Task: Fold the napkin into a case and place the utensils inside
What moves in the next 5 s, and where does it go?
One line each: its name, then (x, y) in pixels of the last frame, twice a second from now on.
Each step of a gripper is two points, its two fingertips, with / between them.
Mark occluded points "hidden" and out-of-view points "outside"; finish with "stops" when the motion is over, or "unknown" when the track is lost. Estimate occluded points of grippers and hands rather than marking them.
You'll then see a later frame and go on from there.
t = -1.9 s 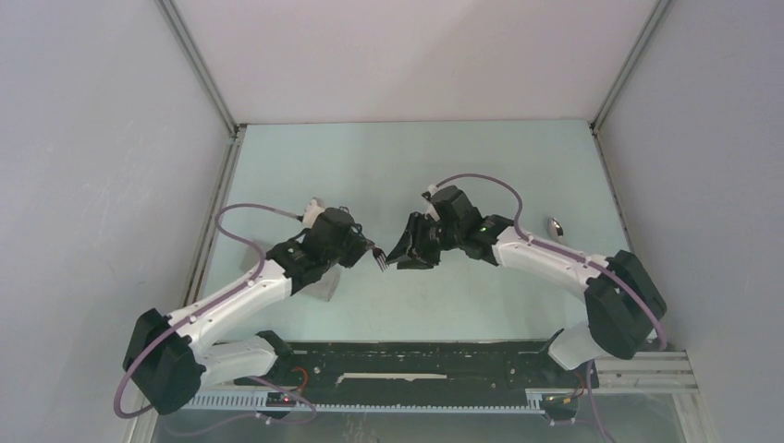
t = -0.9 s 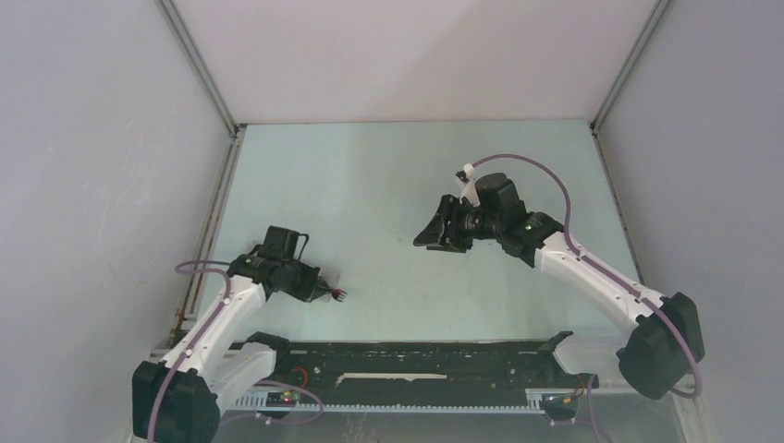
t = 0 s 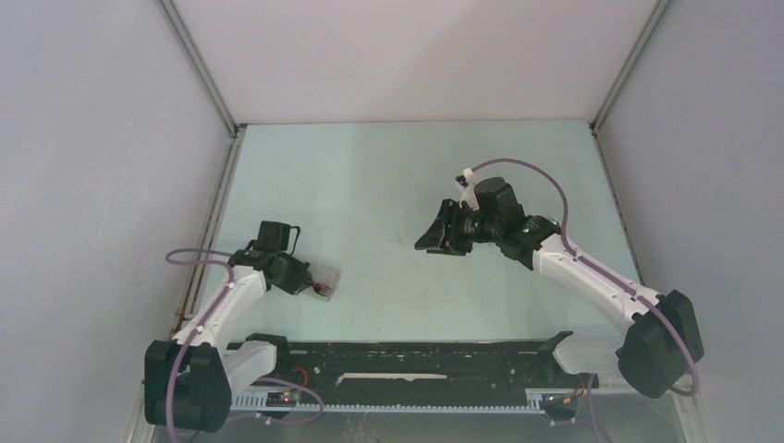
pink-handled spoon: (572, 253) (572, 253) (572, 253) (572, 253) (572, 253) hidden (570, 254) (565, 255) (560, 256) (531, 261) (468, 273)
robot's left gripper: (310, 281)/(310, 281) (302, 272)/(302, 272) (299, 271)/(299, 271) (300, 266)/(300, 266) (299, 268)/(303, 261) (305, 267)/(316, 247) (335, 236)/(352, 225) (383, 258)/(400, 260) (383, 255)/(401, 257) (378, 249)/(396, 249) (374, 247)/(392, 246)
robot's right gripper: (416, 246)/(426, 249) (418, 251)/(428, 254) (418, 249)/(431, 253) (418, 249)/(431, 252) (419, 249)/(432, 252) (447, 238)/(467, 242) (545, 209)/(564, 234) (554, 222)/(580, 237) (551, 241)/(575, 256) (536, 258)/(539, 259) (463, 281)/(463, 281)

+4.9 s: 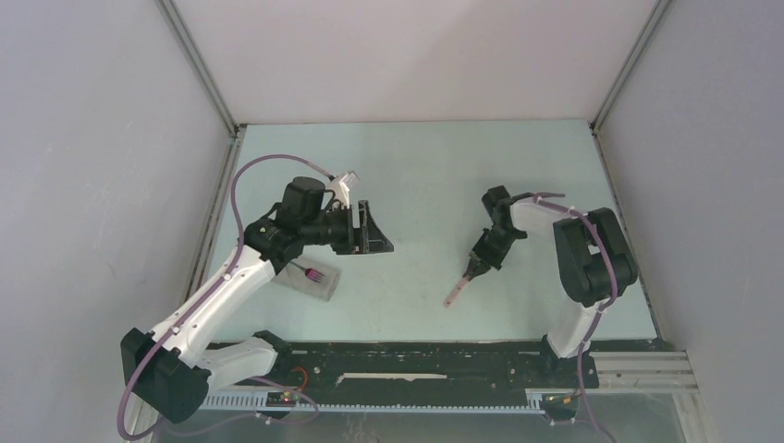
pink-handled spoon: (472, 272) (436, 284) (436, 284) (436, 284) (436, 284) (436, 284) (436, 284) (436, 282) (434, 275) stops
robot's left gripper: (374, 247)/(392, 246) (362, 262)/(381, 254) (400, 302)/(414, 276) (436, 290)/(445, 266) (427, 252)/(453, 239) (450, 258)/(468, 278) (429, 277)/(450, 296) (420, 321)/(440, 311) (416, 288)/(432, 268) (424, 277)/(439, 255) (435, 285)/(445, 265)
robot's right gripper: (469, 277)/(469, 277) (429, 269)/(436, 285) (467, 229)/(495, 247) (512, 238)/(544, 251) (520, 244)/(552, 256) (542, 242)/(571, 257) (537, 242)/(565, 260) (510, 241)/(532, 258) (508, 241)/(530, 256) (507, 241)/(529, 256) (502, 245)/(524, 258)

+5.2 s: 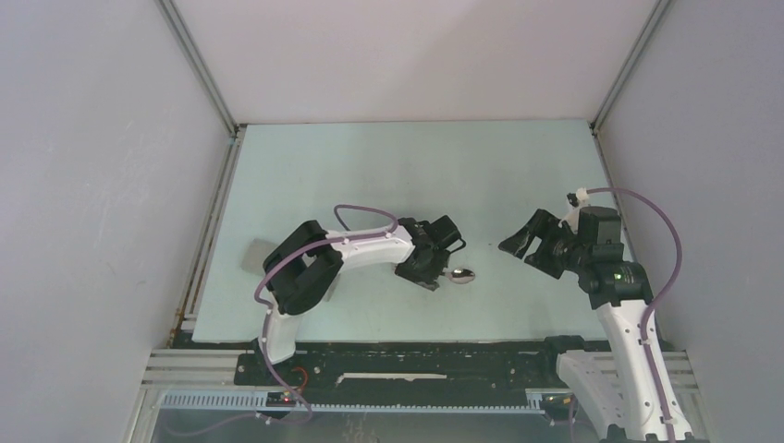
pink-handled spoon: (434, 272) (427, 274) (416, 277) (401, 281) (361, 290) (333, 296) (327, 294) (320, 290) (308, 287) (299, 284) (293, 279)
robot's left gripper: (436, 285)/(444, 267) (439, 282)/(443, 272) (441, 277)/(441, 277) (413, 280)/(413, 279) (363, 301)/(363, 301) (342, 296)/(343, 296) (337, 298)/(338, 297) (332, 296)/(333, 296) (319, 294)/(319, 294) (312, 290)/(312, 289) (304, 288)/(304, 287)

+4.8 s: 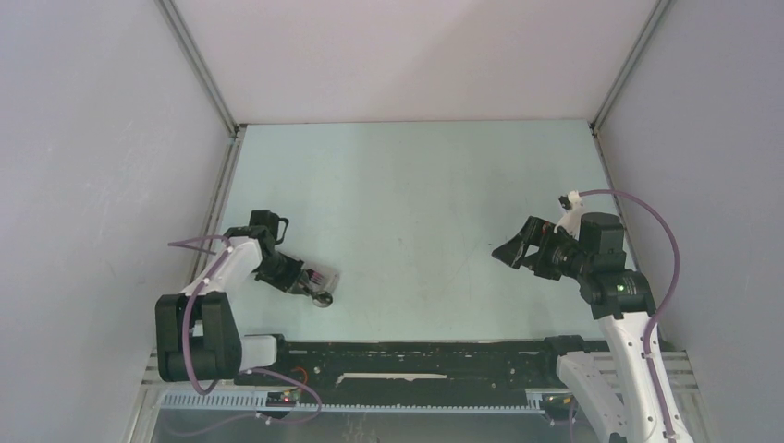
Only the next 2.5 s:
pink-handled spoon: (295, 283) (287, 271) stops
robot's left gripper: (308, 291)/(308, 290) (299, 280)/(299, 279) (294, 278)/(294, 277) (293, 279)/(296, 275) (294, 275)/(299, 262) (309, 211)/(335, 199)

